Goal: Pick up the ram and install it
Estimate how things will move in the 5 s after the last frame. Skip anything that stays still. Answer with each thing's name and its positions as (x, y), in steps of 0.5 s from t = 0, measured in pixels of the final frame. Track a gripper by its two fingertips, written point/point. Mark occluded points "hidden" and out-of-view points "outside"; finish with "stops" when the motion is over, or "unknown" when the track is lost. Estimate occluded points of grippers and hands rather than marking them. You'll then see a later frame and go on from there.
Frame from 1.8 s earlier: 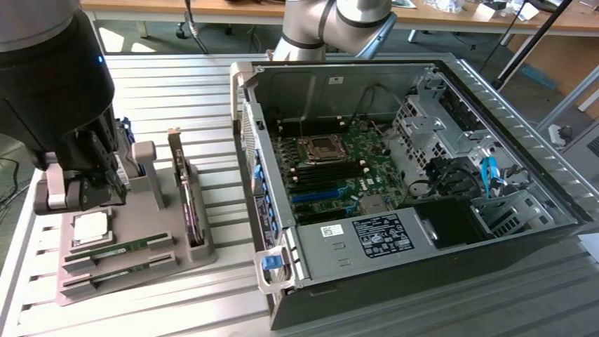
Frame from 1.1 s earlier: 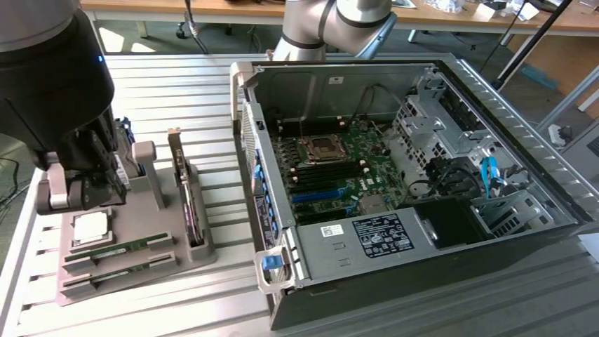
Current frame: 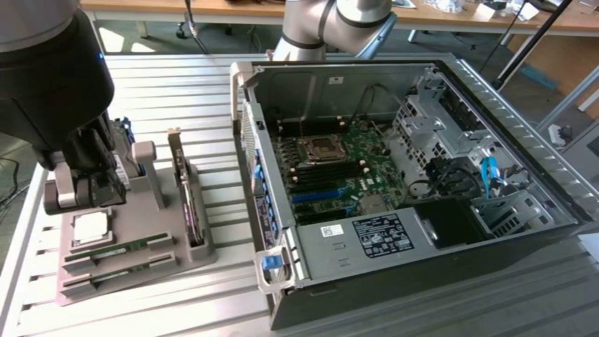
black robot gripper: (108, 199)/(109, 197) (106, 205)/(112, 189) (106, 209)/(113, 188) (108, 211)/(115, 190) (107, 214)/(114, 194) (106, 218)/(113, 197) (106, 223)/(113, 202) (107, 232)/(114, 212) (109, 240)/(115, 221) (110, 249)/(116, 230) (112, 258)/(117, 239)

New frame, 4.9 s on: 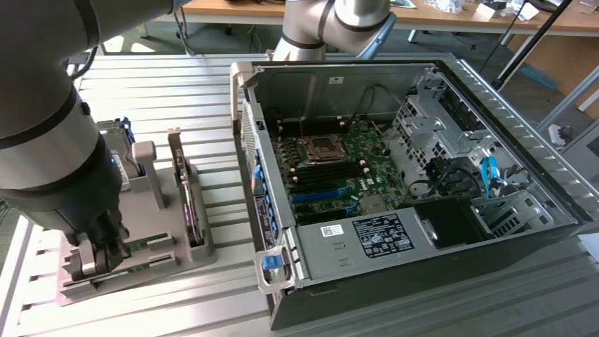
black robot gripper: (111, 256)/(117, 238) (112, 265)/(118, 246) (113, 273)/(118, 255) (114, 281)/(119, 263) stops

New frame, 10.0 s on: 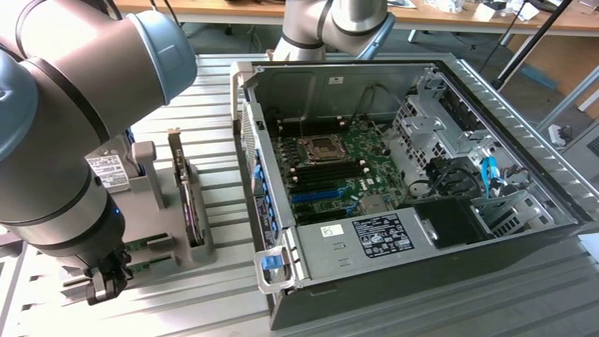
green RAM stick: (119, 274) (119, 274) (119, 273) (119, 273) (118, 273) (118, 272) (117, 270) (116, 268) (114, 267) (112, 264) (110, 261)
black robot gripper: (117, 279)/(121, 262) (118, 274)/(119, 267) (118, 272)/(119, 269) (118, 272)/(119, 269) (117, 272)/(118, 268) (117, 271)/(118, 268) (116, 269)/(117, 266) (115, 267)/(116, 264) (113, 265)/(114, 262) (111, 262)/(112, 260) (109, 259)/(110, 257)

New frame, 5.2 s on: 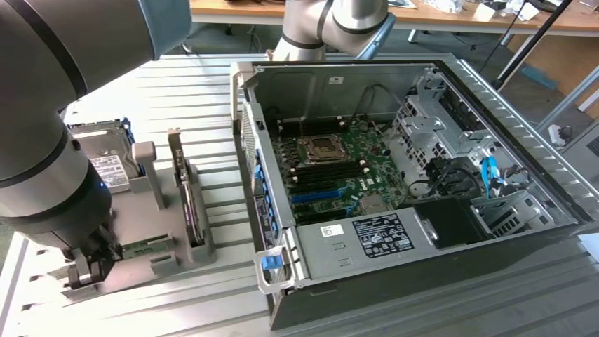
green RAM stick: (109, 260) (106, 258) (104, 256) (101, 252) (97, 249) (95, 246) (92, 242) (89, 239) (85, 235) (81, 230) (76, 225)
black robot gripper: (108, 258)/(109, 256) (105, 256)/(106, 253) (103, 253)/(104, 250) (100, 249)/(101, 247) (96, 246)/(97, 243) (94, 243)/(95, 240) (91, 240)/(92, 237) (88, 236)/(89, 233) (84, 231)/(85, 228) (80, 227)/(81, 224) (75, 220)/(76, 218)

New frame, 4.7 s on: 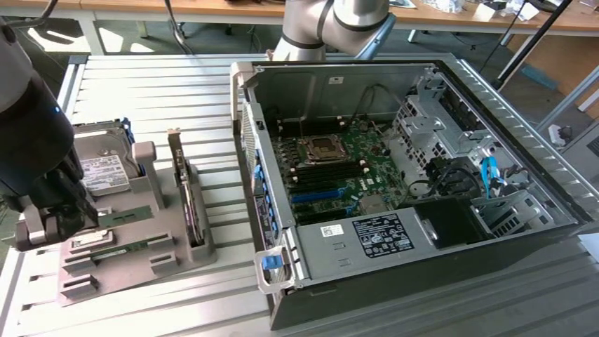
green RAM stick: (80, 228) (74, 222) (70, 216) (67, 212) (64, 208) (60, 203) (57, 198) (55, 196) (55, 196) (63, 195) (72, 193)
black robot gripper: (79, 225)/(80, 222) (73, 218)/(74, 215) (69, 212)/(70, 209) (65, 207)/(67, 205) (62, 203)/(64, 200) (58, 198)/(60, 196) (54, 194)/(56, 191) (52, 191)/(54, 188) (52, 191)/(54, 188) (61, 190)/(63, 187) (72, 188)/(74, 185)

